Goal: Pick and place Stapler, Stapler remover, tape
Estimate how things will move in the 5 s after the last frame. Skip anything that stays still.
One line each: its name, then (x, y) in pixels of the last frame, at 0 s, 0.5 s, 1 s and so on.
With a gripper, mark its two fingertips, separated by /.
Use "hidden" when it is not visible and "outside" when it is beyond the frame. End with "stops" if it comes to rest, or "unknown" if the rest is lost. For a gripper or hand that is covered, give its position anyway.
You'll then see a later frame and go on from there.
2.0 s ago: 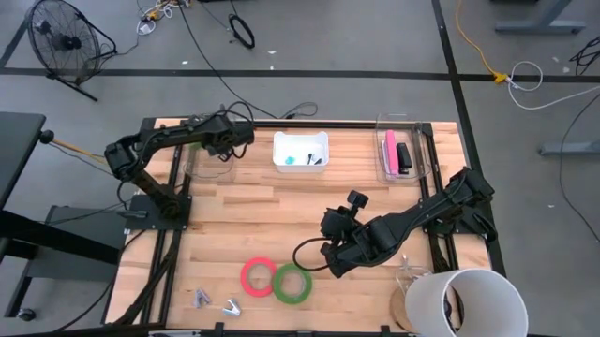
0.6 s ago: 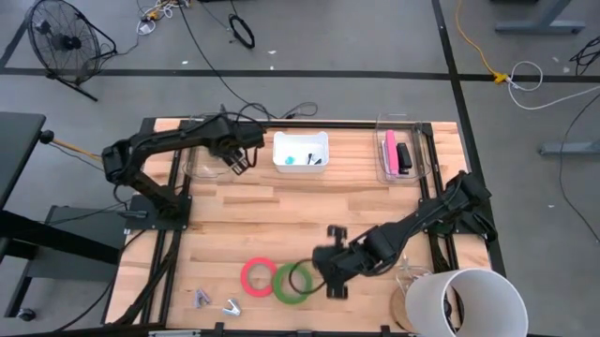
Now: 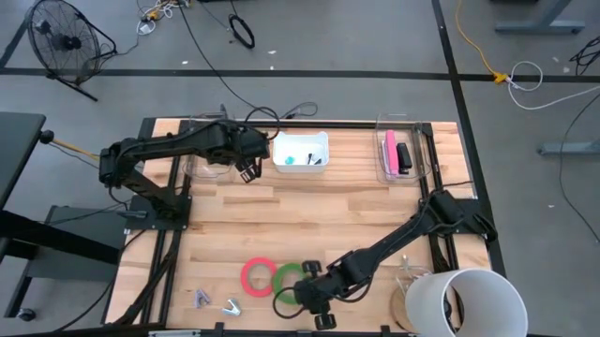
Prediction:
green tape roll: (292, 284) (292, 284) (292, 283) (294, 280) (303, 247) (311, 216) (318, 185) (321, 173) (321, 175) (319, 178) (315, 179)
robot's left gripper: (240, 147)/(247, 156) (240, 146)/(247, 156) (240, 146)/(247, 156) (241, 146)/(247, 155) (243, 146)/(250, 155) (268, 163)/(274, 171) (297, 177)/(299, 185) (299, 175)/(301, 183) (299, 174)/(301, 182) stops
robot's right gripper: (305, 310)/(303, 300) (295, 307)/(293, 292) (293, 308)/(292, 293) (296, 303)/(296, 292) (301, 268)/(301, 264) (309, 203)/(310, 199) (313, 193)/(314, 190) (311, 192)/(312, 188) (309, 195)/(310, 192) (309, 198)/(310, 194) (303, 198)/(305, 195)

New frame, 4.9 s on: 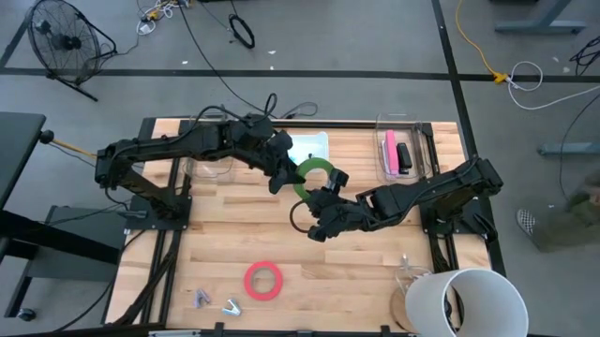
green tape roll: (315, 179) (304, 173) (253, 145) (228, 145) (220, 146) (217, 147) (214, 152) (212, 160) stops
robot's left gripper: (304, 174)/(305, 181) (298, 171)/(300, 176) (250, 145)/(255, 150) (211, 130)/(217, 135) (199, 137)/(204, 141) (201, 138)/(205, 142) (203, 140)/(208, 146) (203, 141)/(214, 153) (214, 135)/(226, 148) (236, 190)/(244, 205) (248, 250)/(251, 269)
robot's right gripper: (304, 199)/(305, 195) (303, 200)/(307, 190) (321, 209)/(324, 200) (321, 225)/(322, 220) (318, 228)/(320, 224) (316, 229)/(318, 225) (316, 229)/(318, 225) (316, 229)/(318, 225) (316, 230)/(318, 225) (315, 236)/(317, 231) (315, 236)/(316, 232)

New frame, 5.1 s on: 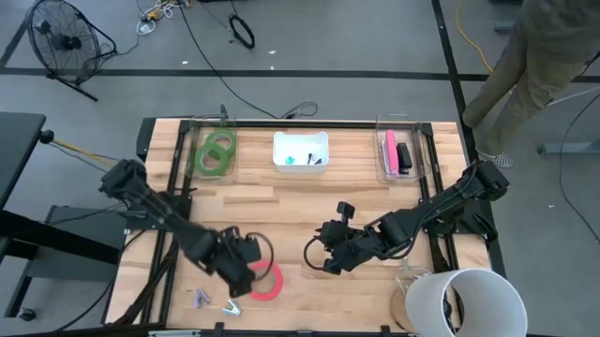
red tape roll: (263, 280) (263, 280) (263, 280) (263, 280) (262, 283) (251, 259) (234, 201) (216, 155) (205, 139) (207, 141) (208, 148)
robot's left gripper: (247, 255)/(251, 274) (247, 256)/(256, 271) (248, 258)/(258, 273) (252, 259)/(259, 275) (255, 266)/(257, 270) (246, 241)/(248, 246) (225, 191)/(228, 196) (193, 138)/(199, 140) (187, 132)/(193, 133) (194, 140)/(199, 140) (190, 144)/(200, 145)

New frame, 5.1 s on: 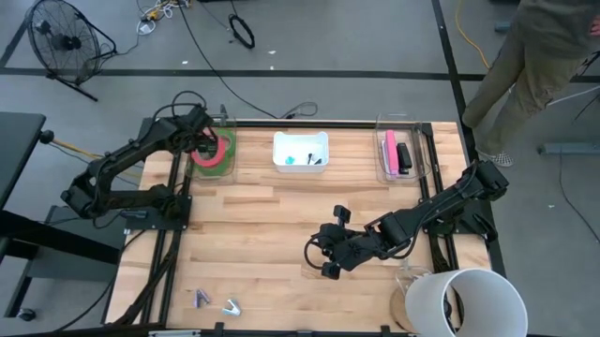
purple staple remover: (201, 298) (201, 298) (201, 298) (201, 298) hidden hidden hidden (201, 298) (201, 297) (203, 284) (207, 276)
robot's left gripper: (189, 144)/(200, 144) (205, 150)/(216, 154) (207, 180)/(214, 185) (223, 231)/(226, 239) (200, 285)/(204, 295) (191, 295)/(199, 303) (191, 295)/(198, 300) (190, 307)/(194, 310) (185, 309)/(189, 313) (198, 284)/(202, 288) (202, 283)/(205, 287)

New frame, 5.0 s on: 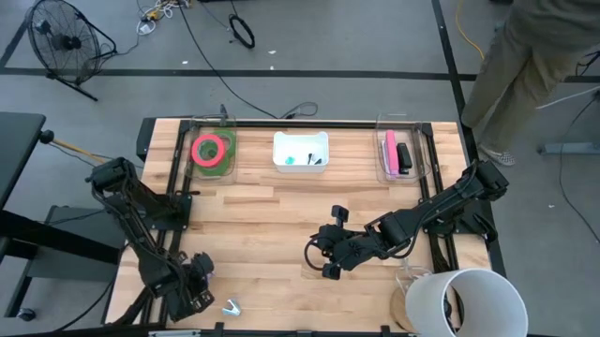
purple staple remover: (207, 276) (207, 272) (208, 271) (211, 270) (213, 266) (234, 239) (262, 189) (278, 159) (292, 136) (295, 141) (303, 156)
robot's left gripper: (202, 283)/(205, 287) (194, 269)/(193, 275) (199, 260)/(198, 273) (207, 261)/(205, 275) (210, 263)/(210, 267) (233, 244)/(233, 246) (257, 187)/(258, 189) (283, 148)/(285, 150) (294, 138)/(296, 140) (296, 136)/(300, 140) (297, 140)/(300, 145)

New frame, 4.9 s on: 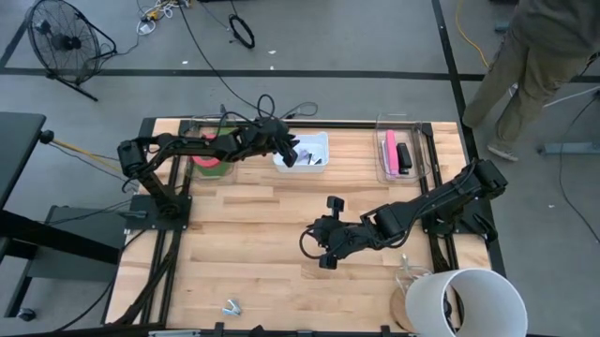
robot's left gripper: (296, 137)/(300, 141) (273, 200)/(274, 205) (231, 270)/(230, 276) (226, 296)/(225, 304) (225, 297)/(222, 308) (229, 294)/(226, 306) (236, 295)/(232, 307) (242, 292)/(240, 295) (258, 249)/(258, 252) (272, 189)/(272, 192) (287, 141)/(287, 144)

